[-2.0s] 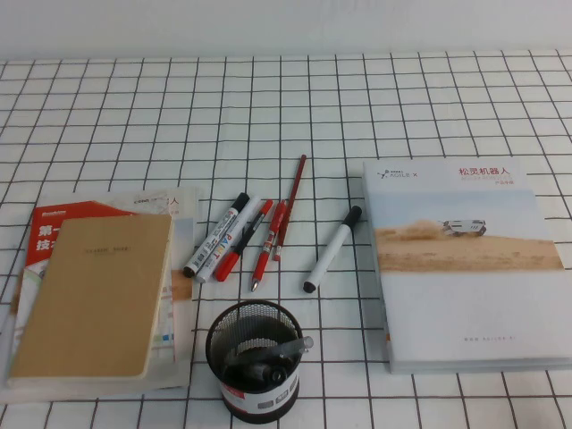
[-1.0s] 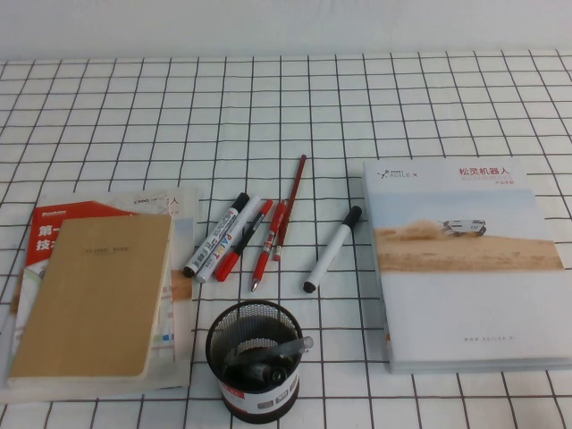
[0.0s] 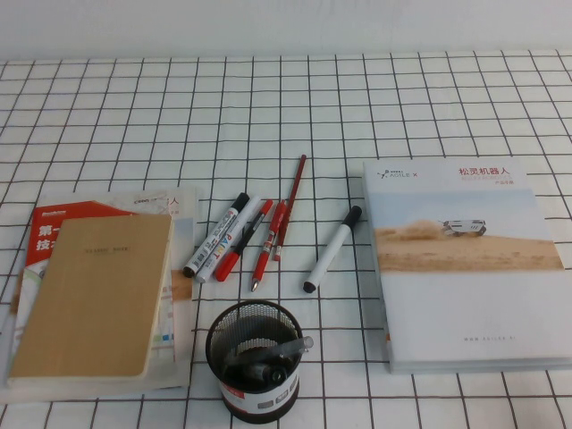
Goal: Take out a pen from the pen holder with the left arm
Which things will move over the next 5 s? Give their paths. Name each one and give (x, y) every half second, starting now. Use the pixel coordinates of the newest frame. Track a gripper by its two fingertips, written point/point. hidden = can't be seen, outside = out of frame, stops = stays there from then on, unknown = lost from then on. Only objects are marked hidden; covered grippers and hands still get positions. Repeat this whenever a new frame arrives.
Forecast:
black robot gripper: outside outside outside outside (207, 276)/(217, 285) (218, 281)/(228, 289) (227, 308)/(248, 331) (231, 346)/(269, 397) (249, 355)/(292, 415) (270, 343)/(310, 400) (265, 334)/(301, 374)

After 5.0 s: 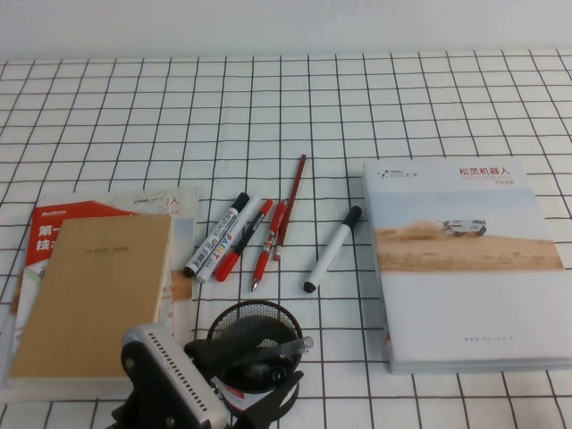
white marker with black cap: (263, 374) (266, 369) (270, 364) (271, 347) (265, 287) (210, 242) (241, 238) (276, 245) (286, 253) (291, 253) (293, 253)
black mesh pen holder: (256, 361) (261, 365) (267, 369) (272, 372) stops
grey pen with clear cap: (269, 353) (276, 353) (282, 352) (286, 355) (280, 372) stops
black robot gripper: (265, 334)/(301, 374) (269, 321)/(300, 353) (274, 307)/(299, 333) (280, 281)/(300, 301) (290, 207)/(313, 227) (224, 181)/(239, 188) (257, 186)/(271, 191) (293, 199)/(310, 205) (301, 205)/(322, 212) (295, 189)/(326, 200) (257, 209)/(287, 221)

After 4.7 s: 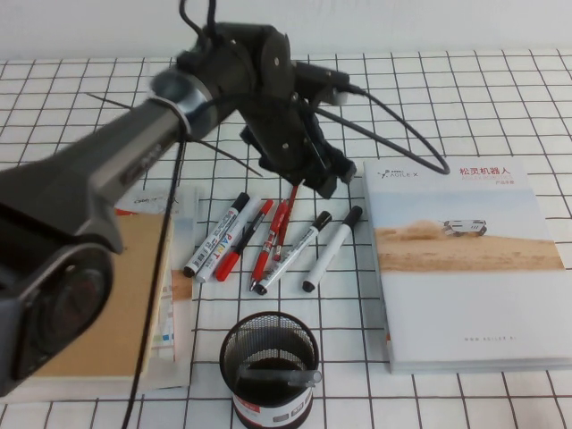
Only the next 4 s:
black robot gripper: (292, 182)/(328, 195) (233, 227)/(260, 238) (174, 272)/(192, 281) (127, 308)/(138, 315) outside outside outside outside outside

